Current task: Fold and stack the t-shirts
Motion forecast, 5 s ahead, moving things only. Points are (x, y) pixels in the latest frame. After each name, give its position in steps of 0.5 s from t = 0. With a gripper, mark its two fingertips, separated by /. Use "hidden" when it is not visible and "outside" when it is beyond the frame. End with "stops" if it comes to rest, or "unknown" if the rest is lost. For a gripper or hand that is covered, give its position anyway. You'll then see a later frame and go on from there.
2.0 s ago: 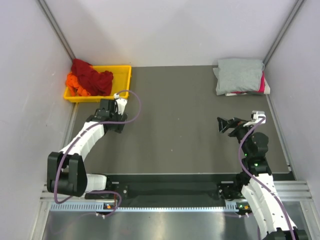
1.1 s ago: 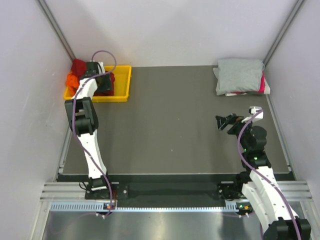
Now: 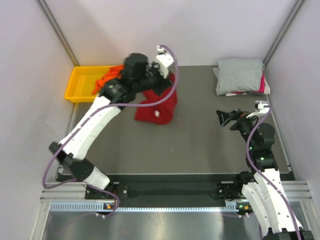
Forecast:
dark red t-shirt: (159, 101) (173, 119) (172, 118) (171, 118) (174, 121) (175, 121) (175, 121) (177, 121) (194, 122) (196, 124) (199, 126)
robot's left gripper: (172, 83)/(173, 84) (185, 125)/(192, 137) (138, 96)/(151, 103) (155, 97)/(159, 99) (157, 127)/(157, 127) (164, 124)/(170, 137) (123, 119)/(135, 128) (123, 119)/(135, 128) (135, 119)/(144, 129) (169, 136)/(172, 151) (177, 125)/(178, 139)
robot's right gripper: (218, 110)/(232, 111) (225, 113)/(240, 116) (204, 130)/(217, 133) (205, 133)/(206, 133) (194, 90)/(195, 90) (201, 87)/(212, 91) (171, 130)/(181, 133) (169, 126)/(169, 126) (233, 117)/(233, 117) (241, 130)/(241, 130) (243, 129)/(243, 129)

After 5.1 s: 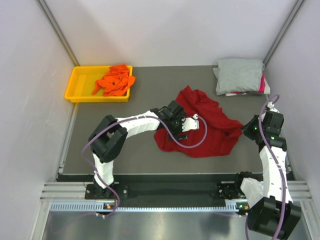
dark red t-shirt: (199, 127) (196, 123) (183, 110) (177, 109) (177, 58) (169, 82) (174, 103) (175, 109) (176, 109) (181, 113) (186, 118)
robot's left gripper: (178, 126)/(178, 139) (164, 122)/(164, 122) (102, 97)/(102, 97) (105, 75)/(105, 75) (96, 39)/(96, 39) (114, 108)/(114, 108) (119, 142)/(119, 142) (119, 145)/(119, 145) (117, 145)/(117, 145) (101, 121)/(101, 121) (107, 120)/(107, 120)
robot's right gripper: (242, 129)/(242, 129) (240, 124)/(240, 124) (249, 106)/(249, 106) (236, 77)/(236, 77) (232, 22)/(232, 22) (219, 113)/(219, 113) (231, 129)/(238, 134) (216, 138)/(222, 144) (224, 140)/(224, 140) (245, 125)/(245, 125) (244, 89)/(244, 89)

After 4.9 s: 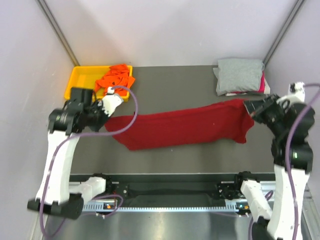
dark red t-shirt: (186, 127) (189, 89) (193, 87) (179, 123) (180, 127) (181, 127) (181, 128) (179, 128) (179, 124) stops
robot's left gripper: (103, 123)/(103, 123) (115, 77)/(115, 77) (105, 100)/(105, 100) (108, 148)/(108, 148) (119, 142)/(123, 150) (124, 140)/(127, 150) (127, 142)/(127, 142) (118, 153)/(118, 153) (117, 132)/(117, 132) (125, 119)/(125, 119) (118, 114)/(123, 121)
robot's right gripper: (246, 100)/(246, 100) (252, 35)/(252, 35) (251, 74)/(251, 74) (231, 146)/(231, 146) (232, 147)/(238, 155) (224, 138)/(232, 143) (214, 144)/(216, 144) (222, 139)/(222, 139) (219, 122)/(219, 122) (217, 109)/(218, 109) (222, 115)/(233, 117)

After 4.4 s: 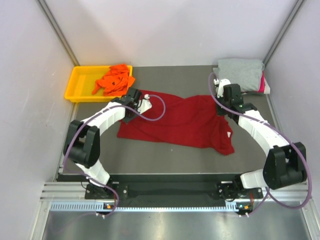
dark red t-shirt: (178, 121) (178, 121) (178, 121) (178, 121) (178, 122) (176, 124) (176, 130) (174, 133) stops
robot's left gripper: (124, 118)/(124, 118) (119, 112)/(125, 120) (120, 135)/(123, 144) (125, 135)/(125, 135) (125, 136)/(125, 136) (120, 148)/(120, 148) (118, 157)/(118, 159) (116, 128)/(122, 138) (113, 128)/(121, 135) (176, 114)/(181, 121) (191, 118)/(196, 123)
robot's right gripper: (218, 109)/(218, 109) (221, 111)/(231, 112) (218, 147)/(227, 152) (221, 146)/(228, 152) (223, 143)/(231, 150) (237, 146)/(237, 146) (242, 151)/(243, 154) (237, 124)/(244, 130) (211, 132)/(219, 134) (215, 127)/(220, 128) (213, 121)/(217, 122)

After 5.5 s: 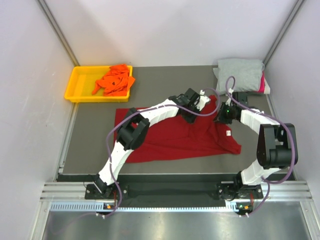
robot's left gripper: (193, 122)/(193, 122) (190, 119)/(190, 119) (184, 115)/(190, 121) (162, 123)/(167, 131) (139, 145)/(144, 153) (120, 151)/(125, 160) (118, 162)/(118, 162) (115, 162)/(116, 164) (112, 116)/(118, 123) (109, 111)/(117, 115) (113, 110)/(120, 114)
robot's right gripper: (214, 121)/(214, 121) (214, 111)/(214, 111) (222, 110)/(229, 111) (217, 139)/(217, 139) (227, 142)/(228, 143) (239, 136)/(245, 142) (237, 148)/(238, 149) (240, 148)/(241, 151) (241, 113)/(247, 119) (215, 95)/(220, 96) (211, 96)/(217, 97)

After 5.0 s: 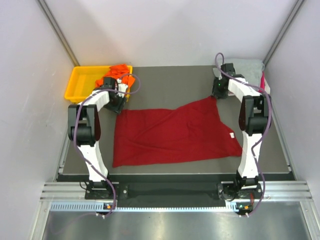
dark red t-shirt: (174, 135) (175, 135) (175, 138) (175, 142) stops
robot's left gripper: (113, 110)/(121, 114) (126, 115)/(126, 115) (116, 114)/(116, 114) (113, 128)/(113, 128) (110, 128)/(110, 128) (107, 125)/(112, 133) (116, 124)/(122, 128) (117, 132)/(120, 134) (118, 136)/(118, 136) (115, 130)/(115, 130) (113, 145)/(115, 150)
robot's right gripper: (211, 97)/(217, 98) (211, 99)/(211, 99) (215, 105)/(215, 105) (222, 133)/(222, 133) (226, 140)/(226, 140) (229, 136)/(236, 139) (185, 127)/(188, 127) (180, 135)/(182, 135) (182, 142)/(182, 142) (184, 140)/(184, 140) (182, 144)/(186, 143)

